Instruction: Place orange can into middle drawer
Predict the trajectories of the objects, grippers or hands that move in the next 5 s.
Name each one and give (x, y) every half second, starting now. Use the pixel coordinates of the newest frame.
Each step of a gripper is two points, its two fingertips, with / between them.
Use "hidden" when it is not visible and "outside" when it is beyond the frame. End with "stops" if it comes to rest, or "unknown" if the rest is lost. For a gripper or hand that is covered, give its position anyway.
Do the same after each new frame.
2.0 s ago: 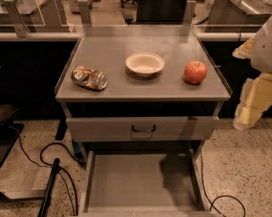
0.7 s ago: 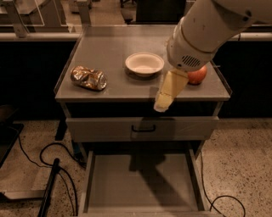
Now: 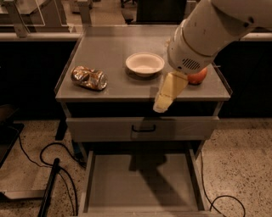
robot gripper: (159, 110)/(167, 44) (147, 103)/(156, 45) (136, 102)/(145, 47) (124, 100)/(132, 49) (116, 99)/(124, 50) (110, 99)/(118, 51) (99, 97)/(108, 52) (96, 96)/(105, 54) (90, 95)/(100, 53) (85, 93)/(96, 53) (87, 94)/(98, 55)

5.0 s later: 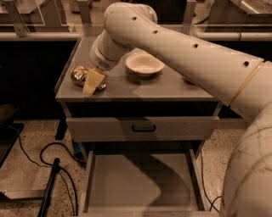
crushed orange can: (89, 78) (89, 78) (89, 78) (89, 78) (89, 78) (89, 77) (88, 75) (88, 75) (89, 76) (93, 77) (97, 80)
robot gripper: (87, 94)/(98, 55) (91, 95)/(102, 56) (89, 95)/(99, 56) (88, 96)/(96, 56) (88, 95)/(96, 57) (88, 91)/(95, 61) (89, 84)/(92, 67) (89, 84)/(92, 68) (89, 83)/(93, 68) (91, 82)/(95, 69) (93, 84)/(98, 72)

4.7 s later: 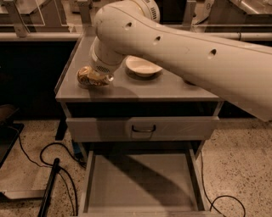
crushed orange can: (95, 77) (97, 81) (101, 89) (104, 99) (109, 108) (109, 112) (111, 127) (113, 141) (116, 147) (119, 153) (122, 159)
robot gripper: (92, 81)/(96, 69) (94, 86)/(99, 74) (96, 93)/(102, 82) (99, 102)/(106, 92) (103, 112)/(111, 102) (102, 115)/(111, 105) (105, 131)/(114, 121) (108, 145)/(118, 135) (112, 151)/(122, 140) (115, 156)/(125, 145) (120, 161)/(130, 149)

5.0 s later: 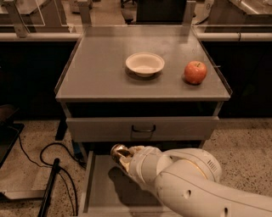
crushed orange can: (122, 159) (123, 162) (123, 166) (123, 169) (123, 173) (124, 176) (126, 180) (127, 182) (127, 184) (128, 186) (129, 188)
robot gripper: (120, 161)/(130, 149) (122, 164)/(131, 154) (122, 168)/(132, 158) (122, 171)/(131, 161) (122, 174)/(131, 165) (123, 177)/(132, 168) (124, 179)/(133, 170) (126, 181)/(134, 173) (126, 183)/(134, 174) (127, 184)/(135, 176) (127, 186)/(135, 178)

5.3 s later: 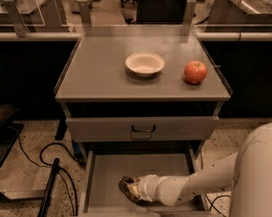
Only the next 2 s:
robot gripper: (128, 187)/(136, 179) (128, 189)/(136, 181) (128, 189)/(136, 181) (123, 195)/(142, 177) (118, 202)/(148, 174)

